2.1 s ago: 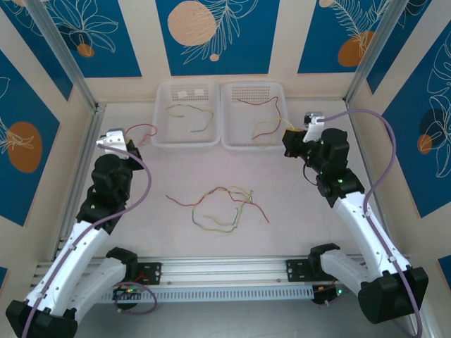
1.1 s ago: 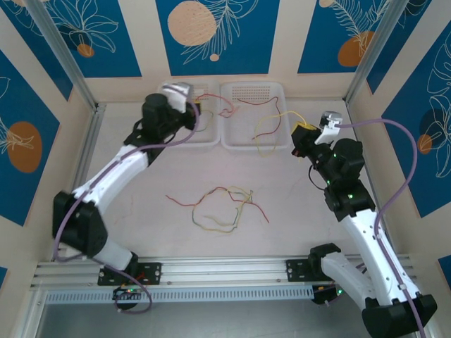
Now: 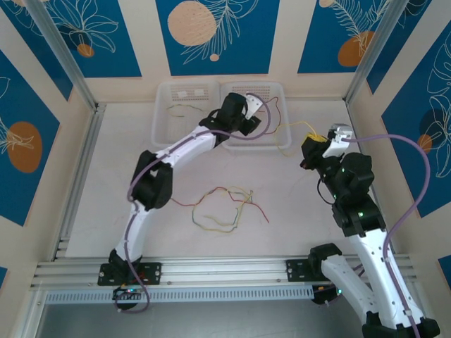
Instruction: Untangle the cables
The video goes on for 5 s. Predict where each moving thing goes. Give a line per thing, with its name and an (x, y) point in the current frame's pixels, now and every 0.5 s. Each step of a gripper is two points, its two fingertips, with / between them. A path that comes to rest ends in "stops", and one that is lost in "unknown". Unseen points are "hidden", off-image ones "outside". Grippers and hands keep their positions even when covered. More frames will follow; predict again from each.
yellow cable: (292, 135) (262, 127) (206, 114) (186, 110) (184, 115) (180, 114) stops
red cable: (219, 201) (219, 201) (219, 201) (219, 201) (219, 201) (219, 201) (219, 201) (219, 201) (219, 200) (218, 192) (217, 179)
twisted yellow-green cable: (222, 210) (222, 210) (222, 210) (222, 210) (222, 210) (222, 210) (222, 210) (222, 210) (222, 210) (221, 201) (220, 187)
robot's left gripper: (247, 110)/(256, 118) (188, 108)/(202, 113) (158, 162)/(174, 166) (143, 175)/(162, 176) (149, 171)/(170, 173) (179, 158)/(198, 166) (191, 160)/(208, 169) (209, 164)/(222, 179) (230, 169)/(242, 185) (238, 177)/(240, 180) (233, 162)/(233, 162)
robot's right gripper: (307, 134)/(308, 134) (279, 122)/(280, 122) (221, 103)/(222, 103) (199, 93)/(199, 93) (193, 97)/(207, 97) (225, 113)/(244, 106) (255, 168)/(273, 160) (259, 178)/(272, 173) (261, 174)/(274, 171) (264, 173)/(279, 170) (258, 173)/(274, 168)

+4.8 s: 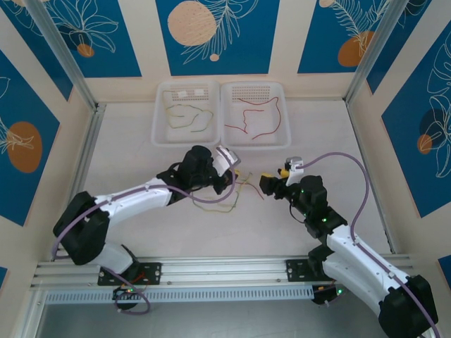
red cable: (218, 184) (215, 175) (210, 168) (200, 169) (197, 169) (187, 168) (156, 171) (190, 177) (194, 182) (193, 182) (187, 181)
twisted yellow-green cable: (221, 192) (218, 183) (214, 176) (202, 177) (201, 177) (199, 174) (175, 173) (199, 186) (197, 190) (199, 193) (194, 191)
robot's left gripper: (238, 174)/(239, 174) (227, 158)/(227, 159) (220, 159)/(221, 160) (210, 161)/(210, 161) (206, 161)/(206, 161) (172, 154)/(173, 154) (161, 156)/(161, 156) (185, 161)/(185, 161) (191, 163)/(191, 164) (190, 163)/(191, 163) (184, 157)/(198, 168)
robot's right gripper: (263, 174)/(279, 170) (255, 169)/(271, 163) (239, 157)/(250, 152) (225, 166)/(234, 162) (220, 163)/(223, 162) (234, 156)/(234, 156) (254, 151)/(254, 151) (242, 159)/(244, 159) (222, 170)/(230, 166) (219, 179)/(224, 176) (223, 174)/(223, 174)

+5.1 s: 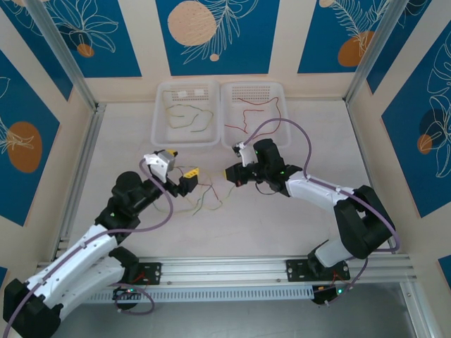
red cable: (185, 181) (203, 163) (214, 149) (216, 145) (213, 147) (210, 148) (211, 148) (212, 148) (204, 161) (194, 176) (186, 185)
twisted yellow-green cable: (192, 191) (212, 175) (225, 163) (229, 160) (230, 161) (230, 162) (230, 162) (230, 160) (219, 166) (206, 173) (199, 178)
robot's left gripper: (177, 153)/(197, 168) (167, 154)/(190, 165) (164, 152)/(185, 162) (161, 150)/(179, 165) (165, 152)/(183, 170) (169, 155)/(183, 170) (171, 157)/(183, 170) (177, 162)/(179, 165) (182, 163)/(182, 163) (191, 165)/(191, 165) (192, 165)/(192, 165)
robot's right gripper: (224, 172)/(224, 172) (246, 160)/(246, 160) (265, 150)/(265, 150) (271, 146)/(271, 146) (271, 144)/(271, 144) (269, 145)/(269, 145) (268, 146)/(268, 146) (266, 147)/(266, 147) (257, 150)/(265, 147) (219, 161)/(229, 153) (205, 174)/(213, 165)

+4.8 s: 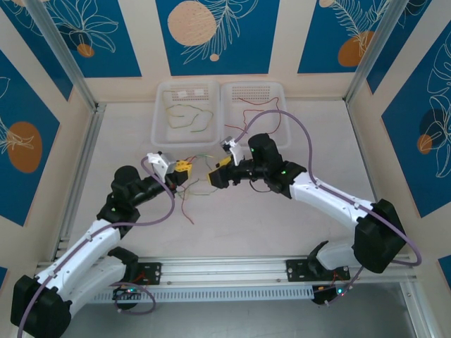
red cable: (187, 186) (184, 183) (195, 185) (206, 181) (209, 170) (212, 158) (201, 156) (196, 154) (180, 153) (159, 143) (218, 146)
twisted yellow-green cable: (198, 177) (200, 178) (215, 185) (232, 182) (244, 171) (257, 159) (274, 155) (292, 154) (328, 155) (314, 163) (311, 163)
robot's left gripper: (191, 165)/(191, 165) (189, 164)/(189, 164) (196, 165)/(196, 165) (191, 162)/(191, 162) (183, 158)/(183, 158) (172, 157)/(172, 157) (157, 156)/(157, 156) (139, 158)/(139, 158) (134, 158)/(134, 158) (154, 152)/(154, 152) (182, 130)/(182, 130)
robot's right gripper: (207, 175)/(217, 166) (208, 172)/(217, 159) (208, 176)/(217, 154) (217, 159)/(218, 158) (252, 140)/(253, 140) (290, 142)/(291, 142) (312, 142)/(313, 142) (340, 145)/(340, 145) (373, 159)/(373, 160) (355, 151)/(355, 152) (349, 151)/(349, 151)

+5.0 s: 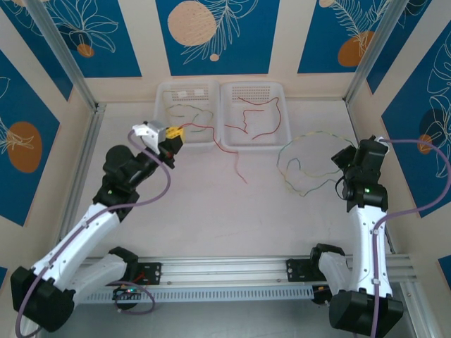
red cable: (218, 146) (225, 122) (231, 98) (245, 100) (258, 108) (259, 113) (256, 113) (251, 111) stops
twisted yellow-green cable: (311, 163) (312, 168) (313, 173) (313, 174) (312, 174) (309, 173) (306, 172) (279, 170) (250, 166) (241, 161) (237, 156)
robot's left gripper: (182, 130)/(182, 130) (204, 97)/(204, 97) (223, 75)/(223, 75) (236, 79)/(236, 79) (242, 93)/(242, 93) (239, 104)/(250, 110) (242, 91)/(255, 100) (222, 111)/(238, 125) (213, 145)/(224, 173) (225, 150)/(235, 174) (237, 156)/(242, 178)
robot's right gripper: (349, 151)/(349, 152) (353, 155)/(353, 156) (351, 161)/(351, 161) (352, 160)/(352, 161) (350, 160)/(350, 160) (349, 159)/(350, 160) (346, 157)/(347, 158) (314, 144)/(314, 144) (265, 132)/(266, 132) (249, 127)/(250, 126) (245, 123)/(245, 123)

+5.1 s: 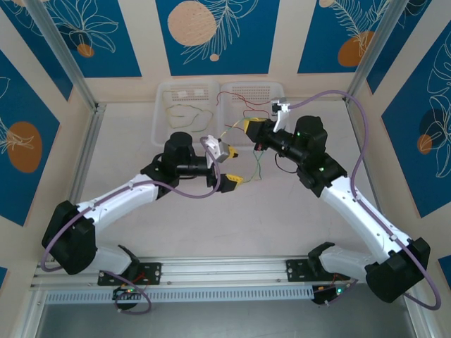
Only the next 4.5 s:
twisted yellow-green cable: (237, 155) (237, 146) (211, 127) (180, 105) (172, 93) (176, 97) (177, 106) (180, 115) (184, 117) (186, 118)
robot's left gripper: (238, 157)/(243, 180) (241, 163)/(244, 185) (240, 172)/(240, 173) (190, 130)/(191, 131) (189, 92)/(190, 92) (193, 103)/(194, 103) (189, 102)/(190, 102) (188, 114)/(194, 115) (185, 95)/(200, 100) (180, 97)/(200, 103)
robot's right gripper: (245, 121)/(245, 121) (249, 114)/(249, 114) (255, 116)/(255, 116) (270, 122)/(289, 122) (274, 133)/(293, 134) (280, 137)/(300, 138) (276, 136)/(295, 137) (275, 135)/(295, 136) (275, 134)/(294, 136) (262, 113)/(280, 115)

